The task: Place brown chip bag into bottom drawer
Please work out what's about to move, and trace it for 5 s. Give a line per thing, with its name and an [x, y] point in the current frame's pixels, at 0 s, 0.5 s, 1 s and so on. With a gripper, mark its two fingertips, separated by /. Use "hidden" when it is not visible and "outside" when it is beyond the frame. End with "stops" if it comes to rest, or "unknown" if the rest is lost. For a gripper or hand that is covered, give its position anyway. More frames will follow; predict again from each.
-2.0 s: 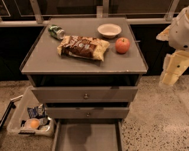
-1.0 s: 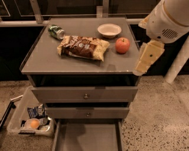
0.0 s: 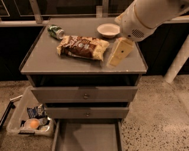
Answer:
robot gripper: [109, 66]/[115, 20] [102, 64]/[108, 22] [95, 61]/[101, 24] [90, 60]/[95, 26] [86, 60]/[92, 27] [83, 59]/[89, 29] [82, 60]/[87, 31] [81, 60]/[86, 35] [81, 55]/[84, 40] [81, 52]/[83, 41] [82, 49]/[83, 42]

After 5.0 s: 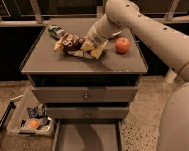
brown chip bag: [81, 46] [82, 47] [86, 51] [88, 52] [92, 57] [99, 67] [106, 86] [107, 98] [106, 99] [103, 109] [102, 116]
robot gripper: [82, 49]/[83, 42] [84, 49]/[86, 42] [88, 52]/[90, 44] [92, 51]/[94, 43] [97, 56]/[100, 47] [104, 67]/[106, 58] [111, 87]/[112, 78] [113, 98]/[113, 90] [111, 100]/[111, 91] [110, 111]/[110, 103] [109, 120]/[109, 113]

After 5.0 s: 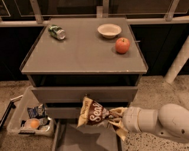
brown chip bag: [102, 116] [99, 117] [99, 122] [100, 127] [104, 130] [109, 130] [110, 131] [107, 131] [104, 132] [101, 133] [99, 135]
robot gripper: [109, 120]/[109, 113] [105, 122]/[106, 115] [105, 127]/[106, 120] [106, 132]/[107, 126] [109, 135]/[110, 129] [115, 134]/[115, 128] [115, 134]/[116, 129] [112, 135]/[113, 129] [108, 135]/[109, 130] [105, 136]/[106, 131] [103, 137]/[104, 133]

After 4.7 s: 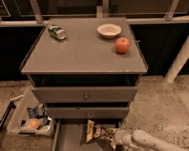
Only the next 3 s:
brown chip bag: [101, 133] [98, 136] [96, 137] [95, 136] [96, 134] [96, 134] [96, 136]
robot gripper: [105, 137]/[106, 132] [102, 138]/[103, 133] [99, 138]/[100, 133] [98, 138]/[99, 133] [100, 136]/[100, 131] [100, 136]/[100, 131] [100, 138]/[100, 131]

